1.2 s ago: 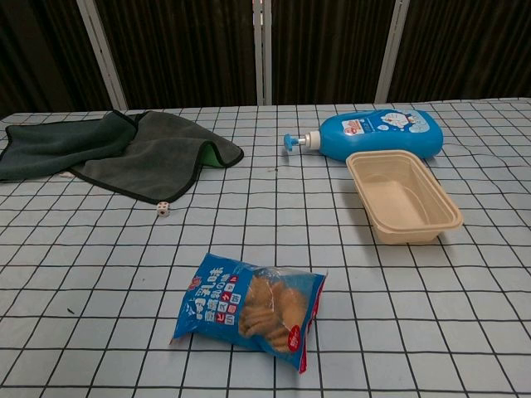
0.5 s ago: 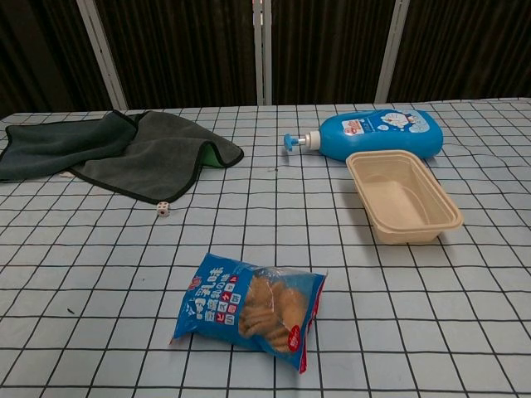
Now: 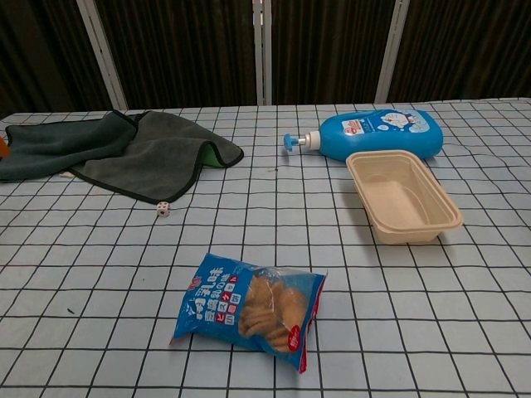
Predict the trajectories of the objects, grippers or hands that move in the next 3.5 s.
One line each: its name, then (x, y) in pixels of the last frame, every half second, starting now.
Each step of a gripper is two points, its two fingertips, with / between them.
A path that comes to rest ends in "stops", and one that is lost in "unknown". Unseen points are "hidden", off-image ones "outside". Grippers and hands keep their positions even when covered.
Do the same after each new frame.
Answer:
small white die: (163, 209) (163, 209) (163, 209) (163, 209) (171, 196) (153, 153) (155, 179) (141, 234)
gripper with orange fingertips: (8, 157)/(0, 199) (101, 179)/(85, 204) (157, 188)/(146, 210) (169, 202)/(162, 215) (179, 194)/(174, 204) (163, 151)/(159, 161) (150, 95)/(134, 143) (121, 65)/(95, 151)

